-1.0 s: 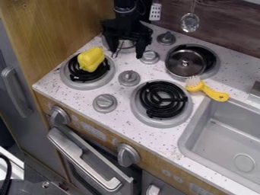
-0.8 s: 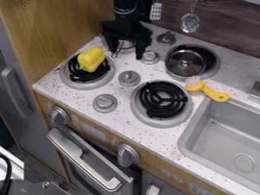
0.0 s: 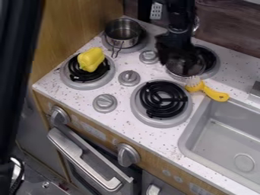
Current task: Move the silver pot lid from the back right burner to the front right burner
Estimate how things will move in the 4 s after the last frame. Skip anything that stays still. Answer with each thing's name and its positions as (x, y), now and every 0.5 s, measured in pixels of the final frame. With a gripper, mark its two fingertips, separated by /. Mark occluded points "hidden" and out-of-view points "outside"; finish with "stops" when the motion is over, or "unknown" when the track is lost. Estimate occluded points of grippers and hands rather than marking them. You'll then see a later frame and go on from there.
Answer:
silver pot lid: (186, 64) (186, 64) (186, 64) (186, 64) (185, 64) (176, 70) (163, 82) (154, 93) (159, 99)
black robot gripper: (163, 65)/(186, 74) (171, 62)/(194, 71) (173, 64)/(197, 73) (177, 64)/(193, 70) (180, 63)/(188, 67) (171, 70)/(179, 73) (158, 81)/(166, 84) (148, 92)/(157, 95) (154, 98)/(161, 101)

